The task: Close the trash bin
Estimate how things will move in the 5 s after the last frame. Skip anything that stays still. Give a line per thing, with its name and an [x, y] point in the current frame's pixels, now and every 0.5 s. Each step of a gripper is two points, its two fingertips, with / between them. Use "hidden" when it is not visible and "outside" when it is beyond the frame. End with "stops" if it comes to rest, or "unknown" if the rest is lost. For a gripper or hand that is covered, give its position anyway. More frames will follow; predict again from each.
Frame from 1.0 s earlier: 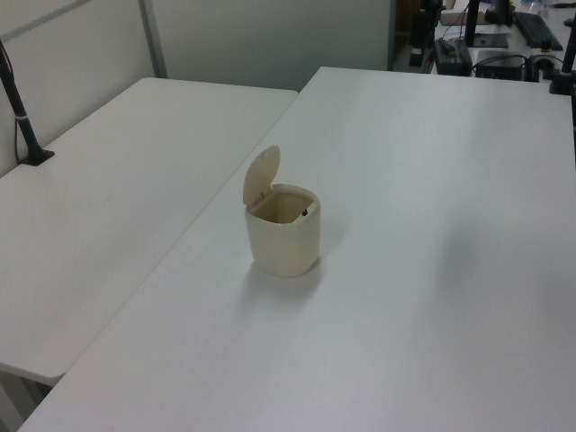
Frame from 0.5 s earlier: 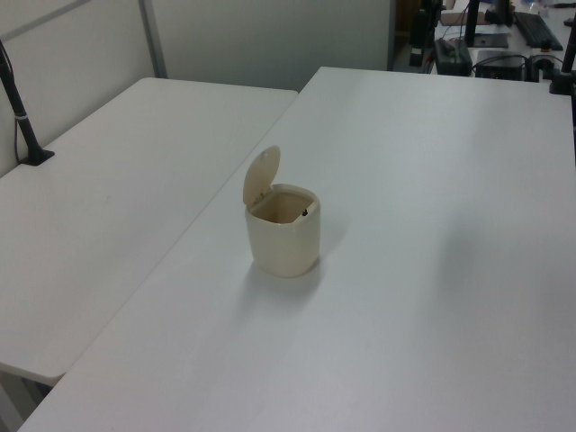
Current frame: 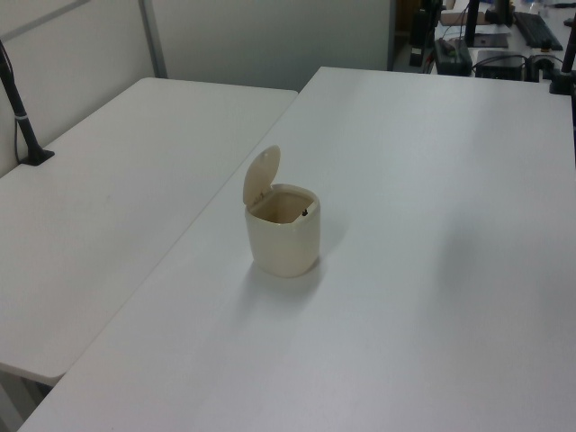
gripper: [426, 48]/[416, 66] [424, 52]/[415, 69] [392, 48]/[383, 66] [351, 65]/[321, 68] [300, 84]/[277, 75] [265, 106]/[265, 106] [260, 133]/[260, 133] [260, 147]/[260, 146] [260, 149]/[260, 149] [260, 156]/[260, 156] [264, 163]/[263, 163]

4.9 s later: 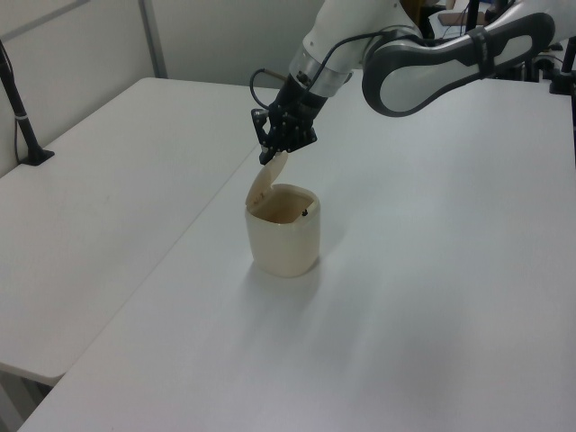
cream trash bin lid: [266, 178] [274, 187] [279, 195] [281, 203] stops
gripper: [263, 162]/[262, 162] [274, 179]/[274, 179] [287, 193]/[286, 193] [297, 207]/[296, 207] [297, 207]/[297, 207] [316, 154]/[315, 154] [379, 97]/[379, 97] [415, 47]/[415, 47] [419, 49]/[416, 51] [423, 46]/[417, 63] [431, 53]/[429, 70]

